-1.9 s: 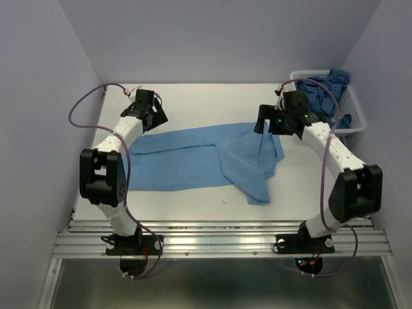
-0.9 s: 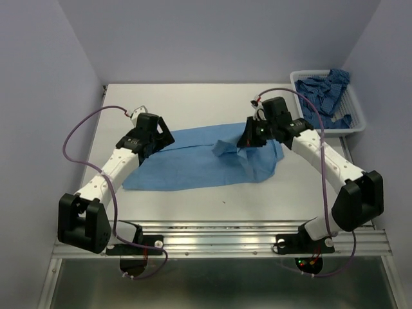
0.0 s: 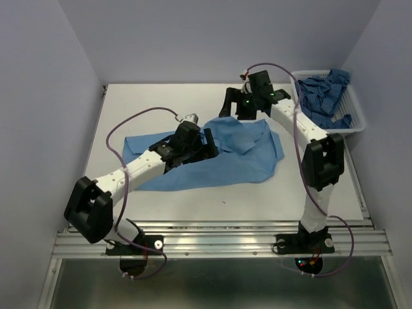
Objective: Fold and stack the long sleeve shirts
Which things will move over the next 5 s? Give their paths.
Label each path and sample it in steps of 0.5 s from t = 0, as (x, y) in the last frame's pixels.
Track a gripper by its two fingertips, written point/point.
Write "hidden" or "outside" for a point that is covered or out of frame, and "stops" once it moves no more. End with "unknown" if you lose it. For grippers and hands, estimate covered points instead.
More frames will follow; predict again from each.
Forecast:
robot's left gripper: (198, 156)/(218, 152) (247, 137)/(268, 139) (235, 141)/(253, 150) (242, 143)/(243, 143) (230, 119)/(231, 119) (156, 119)/(157, 119) (150, 132)/(151, 131) (137, 150)/(154, 141) (134, 117)/(152, 105) (162, 144)/(179, 138) (173, 158)/(189, 149)
robot's right gripper: (221, 115)/(239, 118) (286, 112)/(304, 122) (284, 114)/(302, 125) (284, 114)/(301, 125) (281, 114)/(298, 124) (278, 114)/(295, 123) (277, 116)/(293, 125) (260, 126)/(277, 132) (234, 162)/(253, 163) (232, 170)/(251, 173) (225, 126)/(242, 129)

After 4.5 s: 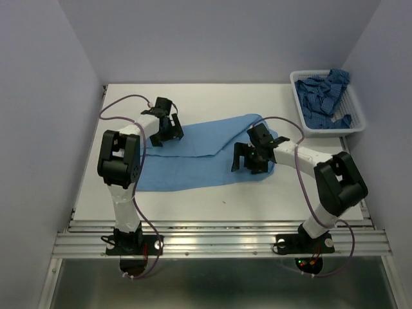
light blue long sleeve shirt: (203, 156) (211, 155) (220, 154) (226, 154) (226, 154) (225, 152) (223, 143) (220, 127) (221, 126) (223, 137) (224, 147)
robot's left gripper: (162, 145)/(179, 138) (173, 158)/(190, 149) (219, 156)/(237, 149) (196, 191)/(215, 184) (208, 215)/(222, 207) (216, 214)/(218, 214) (223, 195)/(223, 195) (208, 137)/(208, 137) (201, 127)/(201, 127) (203, 131)/(203, 131) (213, 203)/(213, 203)
robot's right gripper: (232, 170)/(251, 173) (225, 126)/(242, 129) (222, 109)/(238, 108) (253, 142)/(272, 147) (258, 198)/(277, 206) (261, 207)/(266, 209) (260, 185)/(260, 185) (249, 134)/(249, 134) (236, 122)/(236, 122) (238, 130)/(238, 131) (262, 196)/(263, 196)

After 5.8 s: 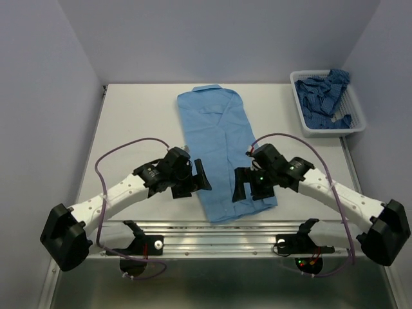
light blue long sleeve shirt: (225, 154) (225, 154) (225, 154) (225, 155) (227, 157) (228, 158) (228, 158) (228, 158) (229, 159) (230, 160) (232, 161)
robot's left gripper: (191, 194)/(210, 188) (182, 200)/(199, 191) (179, 200)/(197, 191) (180, 201)/(197, 191) (184, 202)/(202, 193) (185, 200)/(203, 192) (185, 201)/(202, 192) (185, 201)/(202, 192) (186, 200)/(203, 191) (190, 200)/(208, 192) (201, 186)/(218, 180)
robot's right gripper: (234, 198)/(253, 197) (217, 208)/(235, 205) (224, 209)/(225, 209) (226, 196)/(226, 196) (235, 206)/(237, 206) (239, 202)/(249, 201) (231, 212)/(242, 210) (232, 215)/(232, 215) (236, 193)/(236, 193) (251, 200)/(251, 200) (243, 169)/(243, 169)

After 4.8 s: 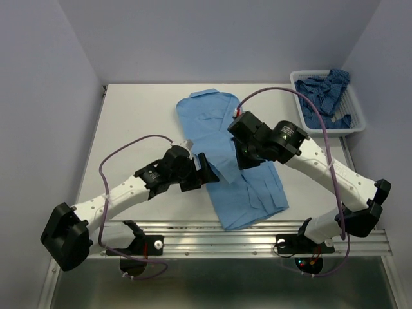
light blue long sleeve shirt: (230, 160) (235, 163) stops
robot's left gripper: (201, 186)/(218, 179) (193, 197)/(210, 190) (197, 197)/(214, 189) (202, 197)/(219, 191) (208, 188)/(221, 183) (213, 181)/(223, 178) (218, 174)/(228, 171) (220, 168)/(230, 166) (211, 165)/(224, 163) (210, 171)/(223, 168) (217, 174)/(230, 172)
robot's right gripper: (241, 163)/(241, 163) (271, 211)/(272, 210) (239, 210)/(256, 206) (233, 196)/(248, 190) (230, 194)/(237, 190) (236, 173)/(236, 173) (255, 187)/(255, 187) (250, 187)/(269, 186) (262, 200)/(283, 199) (275, 206)/(277, 206) (268, 190)/(268, 190)

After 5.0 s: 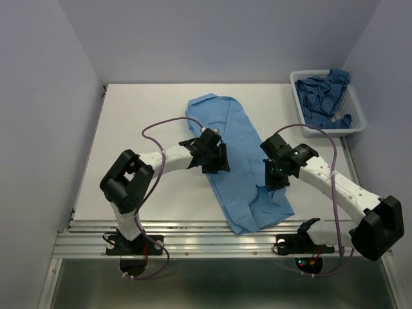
light blue long sleeve shirt: (238, 164) (237, 164) (237, 164) (238, 164) (238, 164) (239, 164) (235, 161) (214, 147) (205, 147) stops
robot's left gripper: (217, 172)/(230, 170) (218, 174)/(230, 172) (217, 173)/(230, 171) (218, 172)/(230, 169) (218, 172)/(230, 169) (218, 171)/(230, 168) (217, 169)/(229, 166) (190, 141)/(202, 137) (177, 148)/(191, 143) (151, 191)/(166, 179) (164, 190)/(175, 180)
robot's right gripper: (270, 189)/(270, 189) (261, 202)/(262, 202) (255, 209)/(263, 208) (247, 214)/(256, 214) (249, 207)/(249, 207) (266, 214)/(266, 214) (259, 212)/(282, 219) (238, 176)/(260, 179) (227, 177)/(246, 178) (197, 190)/(216, 181) (209, 197)/(217, 191)

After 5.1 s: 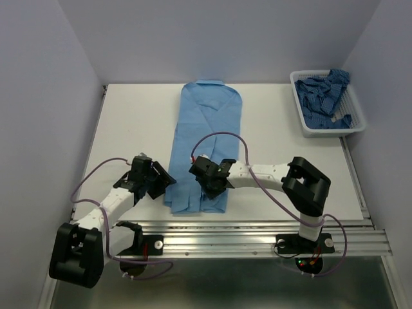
light blue long sleeve shirt: (205, 147) (205, 147) (205, 147) (205, 147) (206, 148) (207, 148) (208, 145) (209, 129) (210, 119) stops
robot's left gripper: (165, 190)/(175, 181) (170, 188)/(176, 182) (170, 188)/(177, 183) (170, 190)/(176, 184) (171, 193)/(177, 188) (176, 192)/(176, 192) (178, 180)/(178, 180) (184, 131)/(184, 131) (188, 117)/(188, 117) (173, 117)/(186, 104) (182, 137)/(195, 124)
robot's right gripper: (211, 194)/(215, 192) (213, 180)/(213, 179) (206, 177)/(206, 177) (202, 203)/(207, 200) (208, 203)/(223, 198) (227, 208)/(234, 206) (226, 187)/(226, 187) (236, 136)/(236, 136) (237, 124)/(237, 124) (224, 119)/(241, 118) (200, 134)/(211, 135)

